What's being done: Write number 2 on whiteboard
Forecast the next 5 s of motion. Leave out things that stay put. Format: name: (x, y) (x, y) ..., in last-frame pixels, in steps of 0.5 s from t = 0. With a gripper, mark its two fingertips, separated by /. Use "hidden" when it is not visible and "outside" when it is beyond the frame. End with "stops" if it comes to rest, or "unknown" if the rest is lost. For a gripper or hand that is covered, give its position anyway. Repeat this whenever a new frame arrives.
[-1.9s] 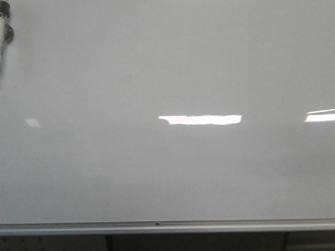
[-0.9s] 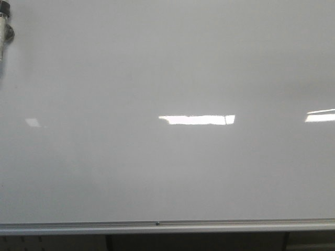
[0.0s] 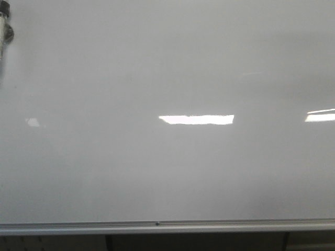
white marker with taped magnet: (4, 31) (4, 31) (4, 31) (4, 31) (3, 26) (2, 20) (20, 11) (67, 9) (87, 10) (88, 9) (90, 10)
left gripper: outside outside outside (21, 20)/(20, 49) (17, 14)/(14, 34) (12, 7)/(6, 16) (19, 18)/(18, 16) (63, 36)/(71, 26) (85, 38)/(94, 26) stops

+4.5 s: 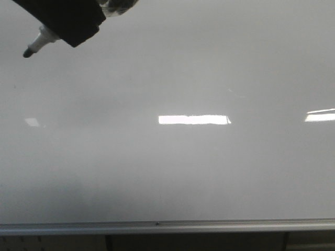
white marker with taped magnet: (88, 9) (93, 10) (184, 19) (299, 1) hidden hidden hidden (311, 23) (305, 14) (270, 5) (243, 14)
right gripper: outside outside outside outside outside outside outside (322, 23)/(327, 29) (332, 28)/(334, 32) outside (318, 5)/(326, 14)

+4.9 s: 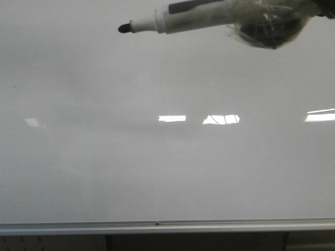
white marker with taped magnet: (242, 14) (245, 15) (241, 16) (138, 3) hidden hidden hidden hidden (1, 5) stops
left gripper: outside (227, 55)/(238, 34) (216, 57)/(228, 39) (109, 16)/(112, 7) outside (4, 4)/(0, 6) (14, 7)/(7, 15) (24, 10)/(15, 25) outside outside outside

